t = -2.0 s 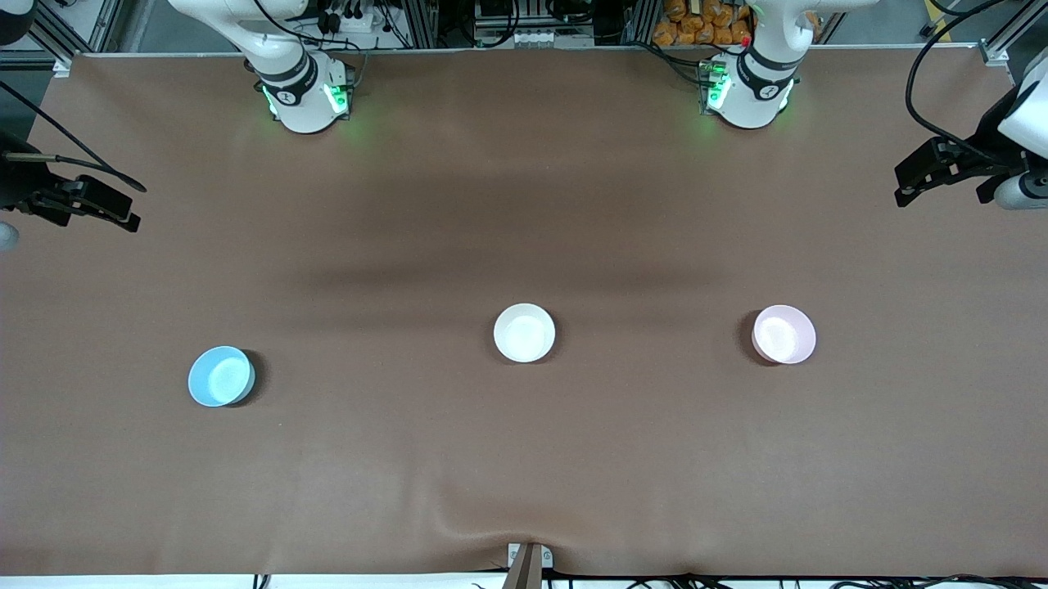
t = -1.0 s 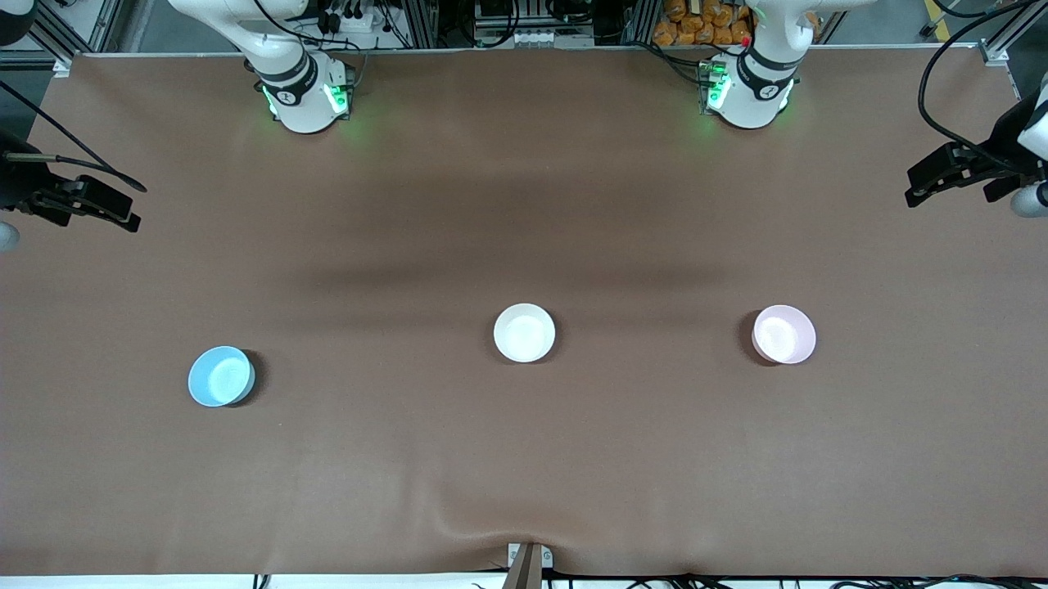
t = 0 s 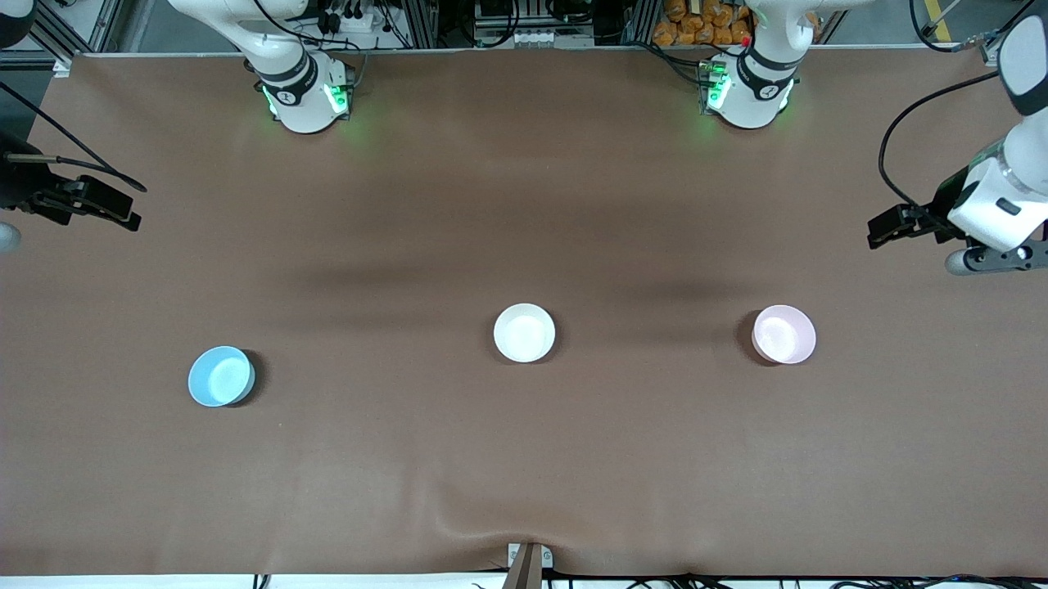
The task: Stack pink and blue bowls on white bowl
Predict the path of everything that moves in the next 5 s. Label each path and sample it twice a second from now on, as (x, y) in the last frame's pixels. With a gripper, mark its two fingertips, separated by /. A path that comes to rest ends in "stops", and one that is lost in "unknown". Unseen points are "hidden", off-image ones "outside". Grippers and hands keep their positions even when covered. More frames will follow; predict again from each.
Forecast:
pink bowl: (784, 334) (784, 334) (784, 334) (784, 334) (784, 334) (784, 334) (784, 334) (786, 332) (782, 325) (728, 307) (647, 287)
robot's left gripper: (872, 244)/(934, 238) (849, 266)/(906, 261) (825, 284)/(878, 279) (813, 308)/(861, 303) (806, 326)/(846, 321) (803, 331)/(833, 327) (800, 331)/(823, 328) (809, 332)/(811, 331) (808, 325)/(809, 325) (762, 312)/(763, 312) (679, 292)/(680, 292)
robot's right gripper: (73, 219)/(136, 224) (83, 225)/(145, 231) (92, 233)/(152, 238) (121, 281)/(177, 287) (117, 295)/(169, 304) (131, 311)/(180, 321) (157, 349)/(201, 359) (151, 360)/(193, 367) (180, 361)/(220, 367) (182, 362)/(219, 368) (197, 364)/(209, 366)

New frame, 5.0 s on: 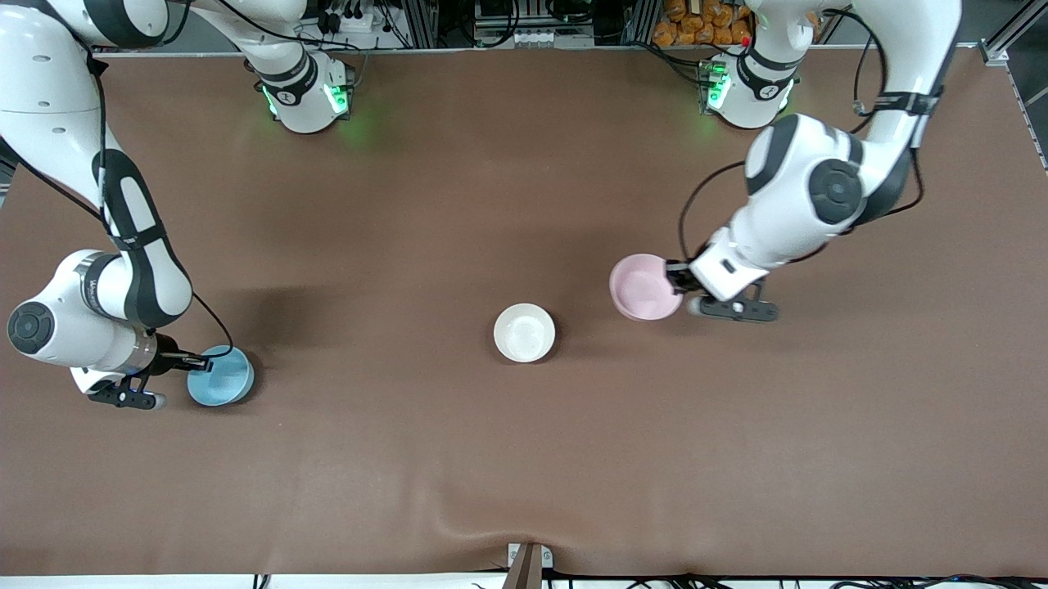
pink bowl: (645, 286) (589, 288) (542, 295) (528, 310) (527, 320) (527, 326) stops
blue bowl: (219, 375) (201, 353) (170, 331) (192, 314) (260, 316) (327, 316) (370, 316) (400, 311) (443, 315) (492, 318) (522, 322)
robot's left gripper: (677, 292)/(678, 292) (596, 287)/(598, 287) (553, 294)/(554, 294) (554, 311)/(555, 311) (554, 319)/(555, 319) (553, 325)/(554, 325) (547, 323)/(549, 323) (535, 328)/(557, 326) (606, 338)/(655, 332) (734, 300)/(791, 294) (815, 266)/(878, 253)
robot's right gripper: (197, 364)/(209, 366) (191, 366)/(192, 366) (143, 341)/(145, 341) (154, 312)/(156, 312) (237, 311)/(238, 312) (308, 307)/(309, 308) (346, 305)/(347, 306) (374, 300)/(376, 301) (420, 301)/(422, 302) (475, 298)/(476, 299) (503, 306)/(504, 307)

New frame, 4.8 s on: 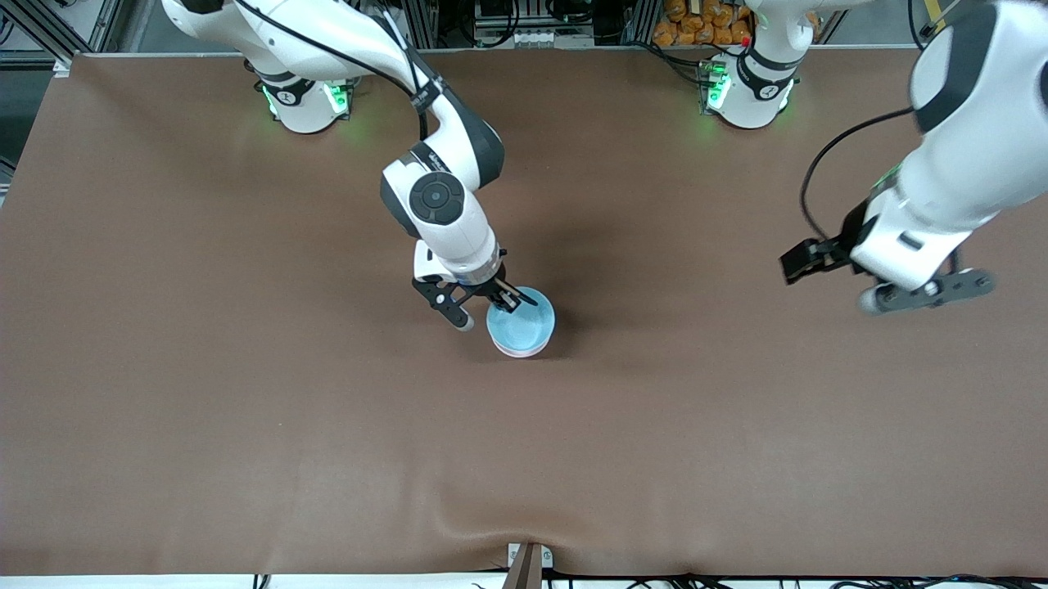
robot's left gripper: (787, 280)/(848, 269) (856, 256)/(921, 246) (889, 242)/(958, 231) (894, 221)/(967, 213) (891, 207)/(961, 201) (889, 206)/(959, 199) (889, 205)/(960, 199) (888, 205)/(958, 199) (888, 201)/(959, 195) stops
robot's right gripper: (498, 303)/(500, 304) (503, 310)/(504, 311) (506, 307)/(507, 308) (505, 306)/(507, 307) (496, 301)/(513, 315) (467, 299)/(502, 326) (359, 310)/(404, 332) (240, 313)/(292, 322) (134, 271)/(189, 269) (83, 224)/(145, 218) (67, 207)/(132, 201)

